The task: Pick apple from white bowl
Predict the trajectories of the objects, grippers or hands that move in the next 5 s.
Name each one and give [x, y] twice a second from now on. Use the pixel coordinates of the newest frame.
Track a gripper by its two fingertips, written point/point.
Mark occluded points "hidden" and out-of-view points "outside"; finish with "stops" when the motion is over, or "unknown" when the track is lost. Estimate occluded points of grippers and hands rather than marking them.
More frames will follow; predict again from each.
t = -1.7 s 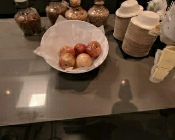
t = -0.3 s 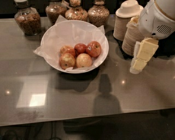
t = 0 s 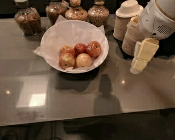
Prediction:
robot gripper with yellow fingers: [135, 72]/[129, 26] [120, 70]/[117, 28] [109, 68]/[108, 28] [100, 66]/[100, 27] [91, 63]/[90, 30] [82, 59]/[81, 35] [77, 58]/[76, 39] [75, 59]/[73, 41] [73, 62]/[72, 44] [72, 64]/[71, 46] [73, 67]/[71, 44]

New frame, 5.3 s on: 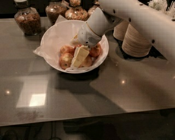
robot gripper with yellow fingers: [73, 68]/[71, 43] [73, 68]/[71, 44] [73, 69]/[70, 38] [65, 69]/[64, 42] [66, 68]/[65, 38] [68, 67]/[66, 34] [67, 67]/[66, 36] [66, 63]/[65, 47] [69, 58]/[68, 54] [69, 62]/[68, 49] [70, 67]/[69, 45]

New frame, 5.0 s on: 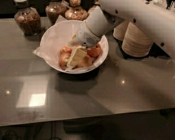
robot gripper with yellow fingers: [70, 67]/[69, 45] [69, 68]/[68, 46] [68, 69]/[67, 47] [67, 70]/[66, 47] [66, 69]/[66, 47] [66, 70]/[66, 50] [66, 70]/[66, 52] [67, 70]/[66, 53] [66, 69]/[66, 54] stops

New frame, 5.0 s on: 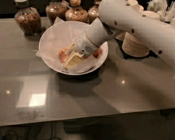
red-orange apple: [66, 54] [66, 54] [66, 54] [67, 54] [68, 52] [68, 50] stops
robot gripper with yellow fingers: [66, 68]/[66, 53] [66, 68]/[66, 53] [67, 68]/[66, 53] [67, 69]/[68, 52] [69, 71]/[71, 46] [70, 72]/[73, 42] [71, 69]/[72, 38] [73, 65]/[75, 32] [75, 62]/[76, 32] [76, 61]/[77, 35] [77, 60]/[78, 39]

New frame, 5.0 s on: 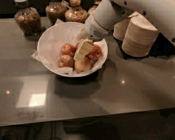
robot gripper with yellow fingers: [77, 60]/[78, 39] [78, 63]/[79, 42] [79, 66]/[80, 45] [80, 68]/[81, 47] [80, 68]/[81, 48] [80, 69]/[81, 49] [75, 68]/[74, 44] [69, 67]/[68, 41] [70, 66]/[70, 43] [73, 66]/[73, 46] [76, 68]/[75, 48]

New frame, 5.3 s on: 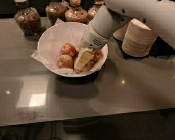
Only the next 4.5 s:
robot gripper with yellow fingers: [77, 69]/[77, 49] [78, 69]/[78, 50] [79, 70]/[79, 52] [79, 72]/[79, 54] [78, 73]/[78, 56] [77, 73]/[77, 57] [76, 73]/[76, 57] [76, 73]/[76, 58] stops

